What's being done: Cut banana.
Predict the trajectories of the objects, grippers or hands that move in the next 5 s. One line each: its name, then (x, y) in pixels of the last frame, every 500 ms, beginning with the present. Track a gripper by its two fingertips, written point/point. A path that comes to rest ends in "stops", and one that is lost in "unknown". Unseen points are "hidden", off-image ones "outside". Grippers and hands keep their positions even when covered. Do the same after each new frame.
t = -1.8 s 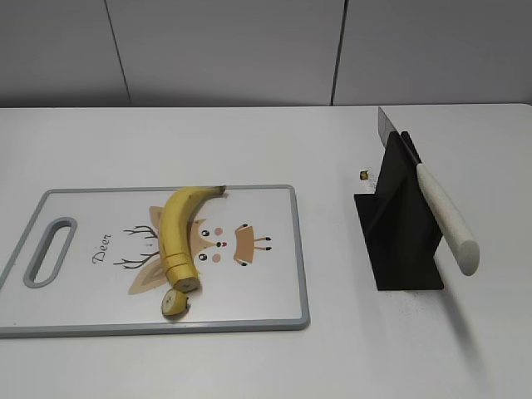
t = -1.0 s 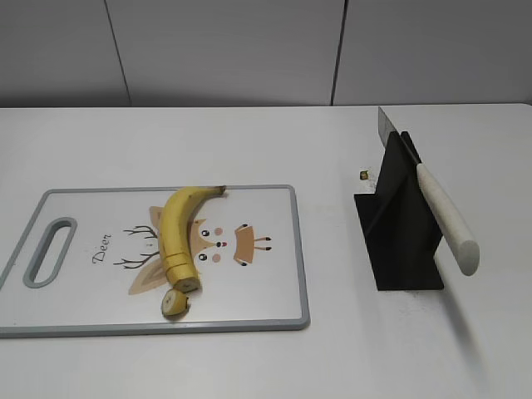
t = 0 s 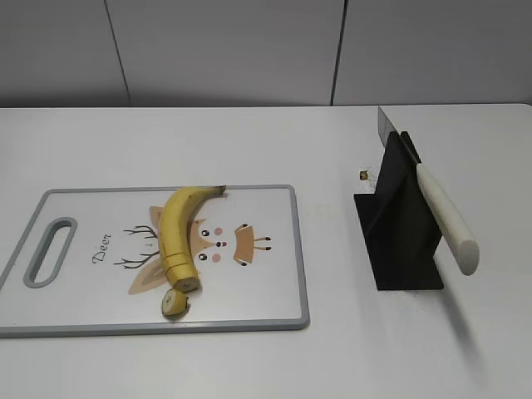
white-handled knife: (425, 182) (425, 182) (425, 182) (425, 182) (425, 182) (425, 182) (431, 175) (444, 159) (457, 144) (442, 125) (391, 100)
robot's right gripper: outside outside outside (521, 205)/outside (442, 229)/(505, 210) (432, 253)/(487, 235) (441, 260)/(468, 253) (444, 257)/(462, 255) (467, 213)/(487, 212) (499, 179)/(520, 178) (481, 128)/(498, 120)

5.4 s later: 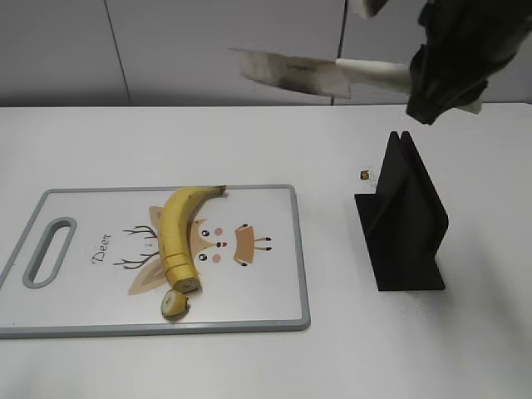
white-handled knife: (351, 80) (271, 142) (201, 195) (188, 194) (192, 188) (202, 203) (200, 219) (201, 225) (202, 230) (203, 238) (202, 240)
robot's left gripper: outside outside (75, 167)/(66, 217) (96, 195)/(87, 239) (99, 211)/(99, 211) (114, 229)/(114, 229) (117, 243)/(117, 243) (120, 250)/(120, 250) (122, 257)/(122, 257) (127, 276)/(127, 276) (128, 276)/(128, 276)
robot's right gripper: (414, 116)/(423, 105) (346, 156)/(344, 144) (298, 185)/(294, 174) (284, 186)/(280, 175) (286, 180)/(283, 169) (300, 204)/(297, 194) (295, 214)/(292, 204) (295, 221)/(292, 211) (295, 228)/(292, 218) (294, 246)/(291, 236) (293, 244)/(291, 234)

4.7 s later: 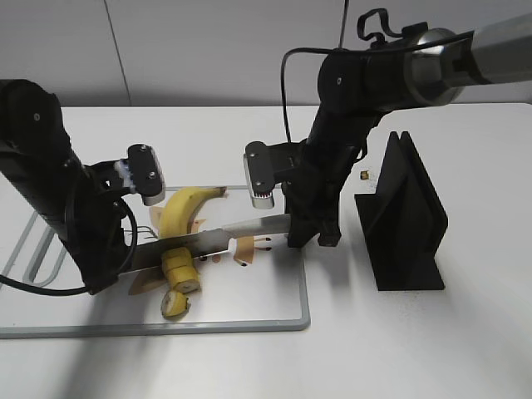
white-handled knife: (204, 242) (202, 239) (199, 232) (198, 215) (198, 191) (198, 166) (206, 156) (232, 107) (315, 94) (412, 93) (458, 105)
robot's left gripper: (128, 276)/(128, 276) (128, 276)/(128, 276) (124, 263)/(124, 263) (118, 247)/(118, 247) (105, 215)/(105, 215) (91, 184)/(95, 212) (34, 121)/(48, 178) outside outside outside outside
robot's right gripper: (294, 247)/(291, 237) (292, 234)/(290, 224) (290, 222)/(288, 212) (289, 207)/(287, 196) (294, 171)/(291, 160) (295, 167)/(293, 156) (303, 157)/(301, 145) (317, 131)/(319, 119) (363, 135)/(372, 128) (461, 152)/(478, 150) (485, 156)/(503, 158)

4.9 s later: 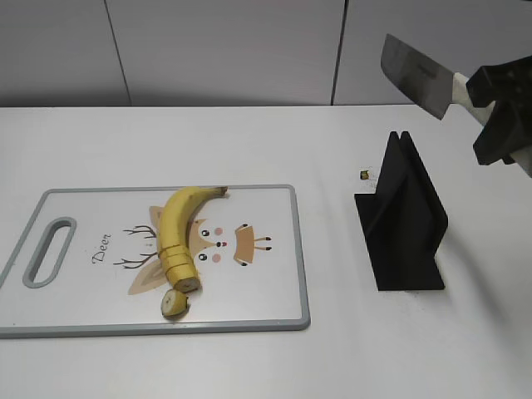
white-handled knife: (458, 101) (457, 123) (445, 150) (437, 169) (428, 187) stops
robot's right gripper: (484, 156)/(502, 157) (480, 177)/(498, 178) (466, 198)/(483, 199) (454, 223)/(470, 225) (443, 233)/(482, 237) (453, 220)/(509, 220) outside outside outside stops

